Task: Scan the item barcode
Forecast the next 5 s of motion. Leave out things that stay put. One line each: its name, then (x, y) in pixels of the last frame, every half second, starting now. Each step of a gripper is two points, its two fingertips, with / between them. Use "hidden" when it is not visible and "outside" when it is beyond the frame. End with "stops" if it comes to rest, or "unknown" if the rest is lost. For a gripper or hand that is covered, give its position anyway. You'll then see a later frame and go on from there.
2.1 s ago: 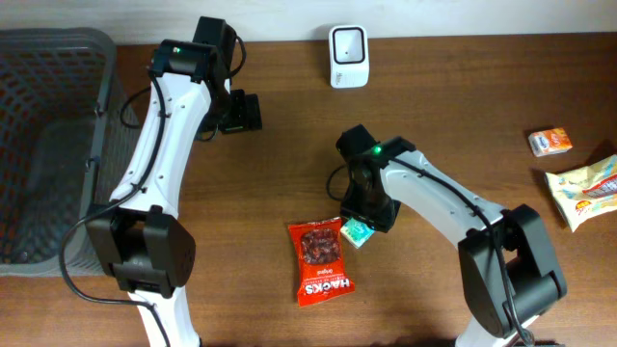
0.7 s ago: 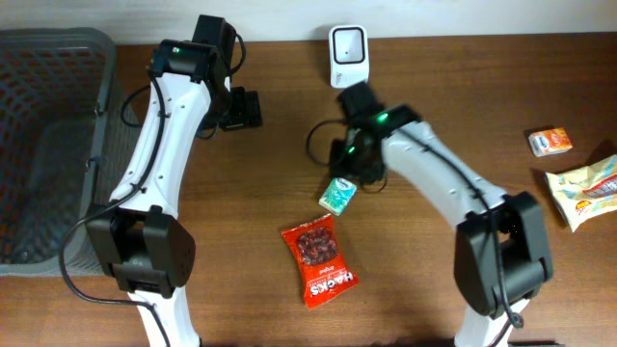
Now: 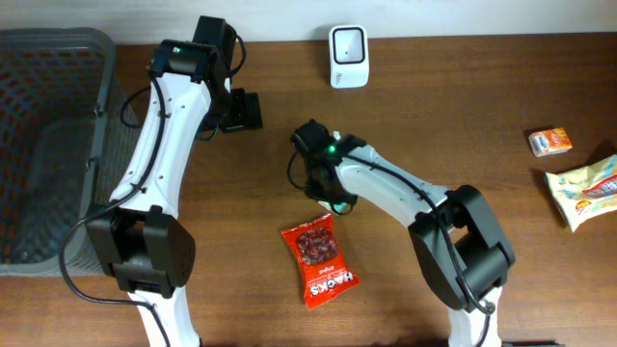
green tissue pack: (336, 199) (335, 174) (335, 174) (338, 178) (342, 185) (343, 188) (344, 190) (340, 189) (335, 185) (343, 187) (347, 167)
robot's left gripper: (204, 134)/(252, 126) (204, 134)/(252, 126) (204, 134)/(252, 126) (204, 134)/(252, 126) (204, 133)/(252, 125) (202, 135)/(250, 127) (171, 142)/(217, 125) stops
robot's right gripper: (334, 194)/(334, 194) (334, 162)/(355, 164) (329, 148)/(357, 137) (327, 178)/(338, 157) (340, 176)/(382, 161) (308, 199)/(342, 192) (324, 195)/(343, 192) (326, 177)/(326, 177) (359, 185)/(375, 192) (344, 187)/(362, 186) (345, 175)/(345, 175)

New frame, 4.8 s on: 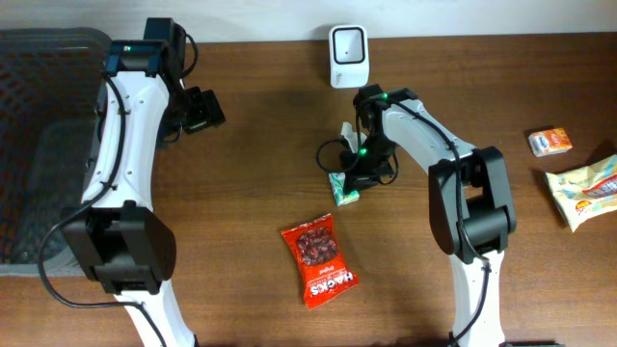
green tissue pack: (343, 187) (352, 136) (364, 104) hidden hidden hidden (570, 155) stops
red Hacks candy bag: (320, 260) (320, 260) (320, 260) (320, 260) (320, 260) (320, 260) (320, 260) (322, 257) (323, 255) (323, 254) (329, 239)
robot's left gripper: (168, 144)/(214, 126) (168, 144)/(214, 125) (169, 142)/(214, 124) (169, 135)/(214, 116) (187, 140)/(232, 124) (230, 145)/(276, 138) (251, 196)/(295, 195) (291, 251)/(328, 251) (309, 164)/(318, 162) (224, 120)/(272, 112) (216, 126)/(264, 118)
robot's right gripper: (349, 192)/(350, 192) (358, 130)/(358, 130) (359, 121)/(359, 121) (381, 21)/(382, 21) (395, 43)/(396, 43) (572, 123)/(582, 130) (508, 123)/(551, 151) (454, 115)/(498, 131) (411, 128)/(453, 136) (338, 229)/(382, 234) (310, 265)/(336, 277)

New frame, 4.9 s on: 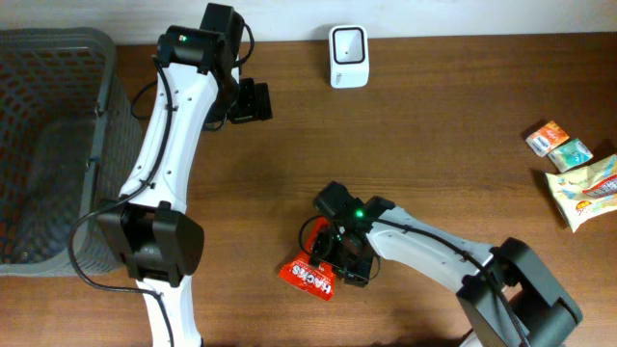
red Hacks candy bag: (322, 254) (357, 178) (364, 176) (330, 148) (270, 110) (281, 161) (292, 179) (318, 176) (349, 172) (381, 168) (361, 161)
robot's left gripper: (216, 126)/(264, 117) (229, 133)/(276, 128) (313, 183)/(348, 180) (353, 192)/(353, 192) (263, 96)/(263, 96) (308, 177)/(312, 178) (213, 125)/(262, 114) (172, 131)/(219, 115) (187, 147)/(234, 135) (193, 147)/(239, 134) (195, 147)/(241, 135)
robot's right gripper: (316, 268)/(345, 280) (355, 191)/(365, 196) (408, 139)/(437, 147) (456, 129)/(486, 138) (459, 134)/(489, 142) (458, 135)/(489, 144) (425, 127)/(452, 134) (289, 172)/(311, 167) (298, 176)/(298, 176) (392, 132)/(392, 132) (340, 149)/(375, 140)

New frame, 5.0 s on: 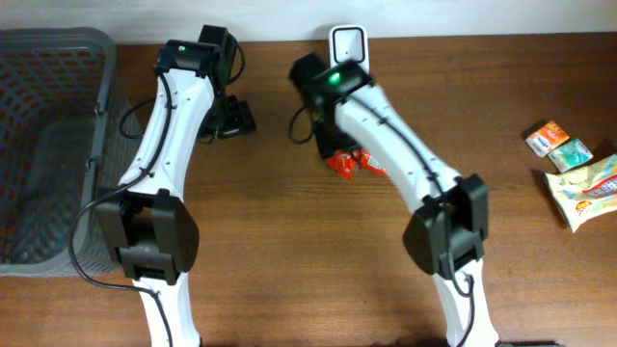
red Hacks candy bag: (361, 161) (362, 159) (368, 159) (370, 161) (360, 156) (350, 107) (339, 58) (343, 41) (552, 99) (553, 126) (553, 152)
robot's left gripper: (195, 147)/(241, 135) (323, 189)/(356, 180) (341, 166)/(372, 154) (313, 153)/(322, 150) (186, 157)/(221, 135) (184, 162)/(222, 140) (184, 164)/(222, 142) (184, 165)/(222, 143) (184, 165)/(222, 143) (184, 166)/(222, 144) (185, 168)/(223, 148)
robot's right gripper: (340, 149)/(375, 140) (432, 125)/(470, 134) (434, 124)/(471, 133) (422, 138)/(460, 142) (364, 188)/(392, 156) (395, 151)/(404, 144) (347, 51)/(347, 51) (357, 31)/(357, 31) (576, 88)/(577, 89) (604, 111)/outside (540, 152)/(593, 189)

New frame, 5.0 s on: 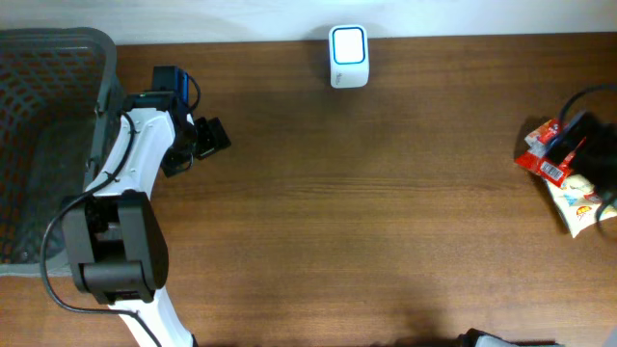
robot's left gripper: (185, 168)/(223, 148) (185, 168)/(224, 148) (185, 168)/(224, 148) (185, 168)/(223, 147) (185, 168)/(223, 147) (185, 168)/(223, 147) (198, 140)/(247, 138) (164, 218)/(219, 225) (152, 219)/(206, 218) stops
robot's right gripper: (540, 152)/(593, 189) (495, 217)/(549, 247) (463, 171)/(521, 173) (440, 206)/(491, 201) (424, 214)/(472, 207) stops

